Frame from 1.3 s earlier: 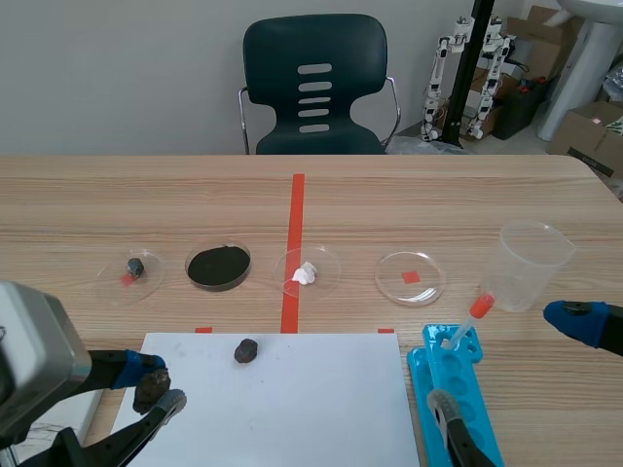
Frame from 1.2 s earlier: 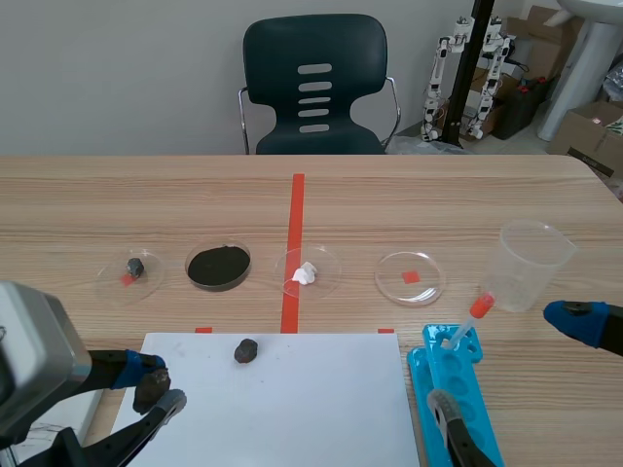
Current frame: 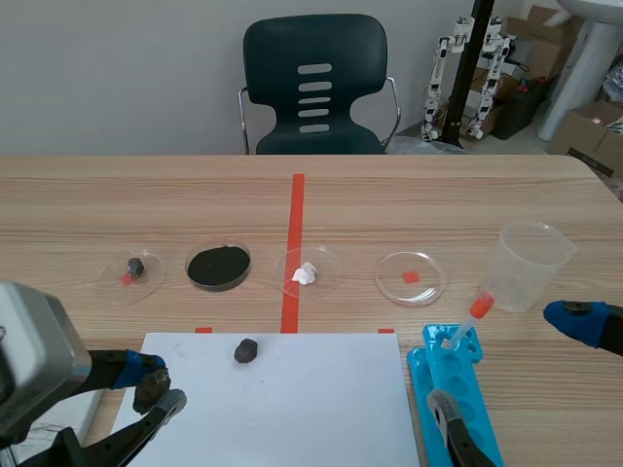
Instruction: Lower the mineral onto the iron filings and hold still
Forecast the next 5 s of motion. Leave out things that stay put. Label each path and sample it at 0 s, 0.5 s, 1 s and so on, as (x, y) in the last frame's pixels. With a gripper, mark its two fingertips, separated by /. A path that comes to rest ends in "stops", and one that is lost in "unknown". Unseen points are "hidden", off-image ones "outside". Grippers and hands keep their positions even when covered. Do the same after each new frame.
dark brown mineral: (152, 390) (159, 321) (175, 254) hidden hidden hidden hidden hidden (184, 211) (188, 258) (191, 326)
robot's left gripper: (157, 373)/(167, 389) (160, 311)/(171, 321) (166, 247)/(176, 250) (204, 246)/(213, 247) (216, 249)/(225, 250) (219, 257)/(228, 258) (219, 257)/(228, 258) (219, 256)/(228, 257) (208, 219)/(216, 222) (198, 186)/(209, 198) (190, 326)/(202, 341)

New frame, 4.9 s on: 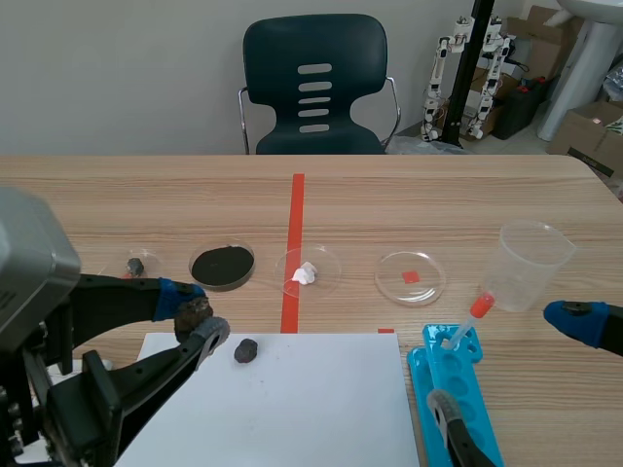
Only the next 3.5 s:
dark brown mineral: (194, 320) (179, 348) stops
robot's left gripper: (195, 305)/(207, 320) (181, 332)/(194, 347) stops

